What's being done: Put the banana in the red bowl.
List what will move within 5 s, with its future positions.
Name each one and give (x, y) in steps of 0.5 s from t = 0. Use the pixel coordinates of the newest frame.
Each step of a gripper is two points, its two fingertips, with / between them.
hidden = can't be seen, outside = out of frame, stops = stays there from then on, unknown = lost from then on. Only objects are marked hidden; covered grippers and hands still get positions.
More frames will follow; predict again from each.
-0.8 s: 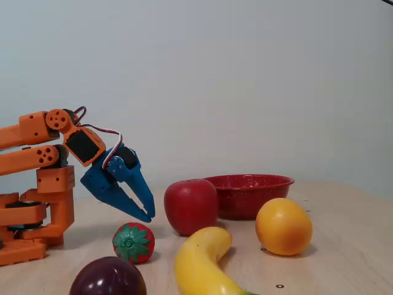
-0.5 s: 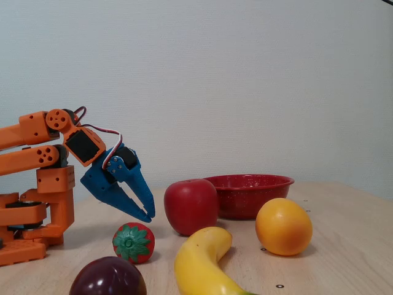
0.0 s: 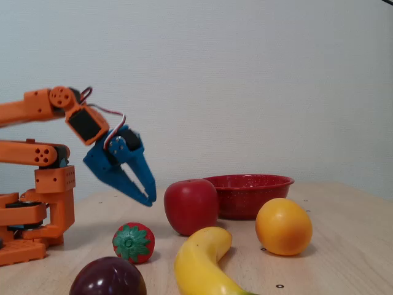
yellow banana: (203, 265) (203, 265) (203, 265) (203, 265) (203, 265) (203, 265) (211, 267) (219, 267) (227, 212) (235, 157) (243, 102)
blue two-finger gripper: (150, 205)/(154, 200) (172, 189)/(178, 184) (165, 204)/(203, 198) (160, 221)/(224, 215) (159, 240)/(230, 238) (161, 265)/(232, 267) (185, 273)/(236, 275) (185, 271)/(233, 262) (195, 223)/(233, 210) (204, 175)/(234, 157) (214, 127)/(235, 105)

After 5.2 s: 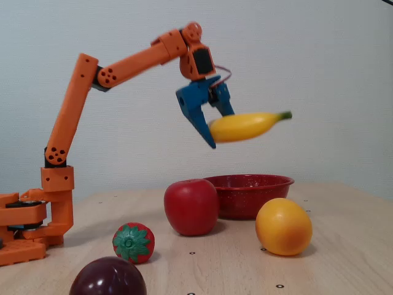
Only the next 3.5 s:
yellow banana: (244, 127) (247, 160) (241, 180) (239, 180) (235, 178) (234, 178) (236, 179) (238, 179)
blue two-finger gripper: (214, 147)/(237, 128) (219, 176)/(241, 161) (223, 187)/(252, 173) (221, 134)/(232, 127) (205, 114)/(210, 109) (187, 141)/(191, 136) (173, 184)/(176, 178) (161, 218)/(165, 212)

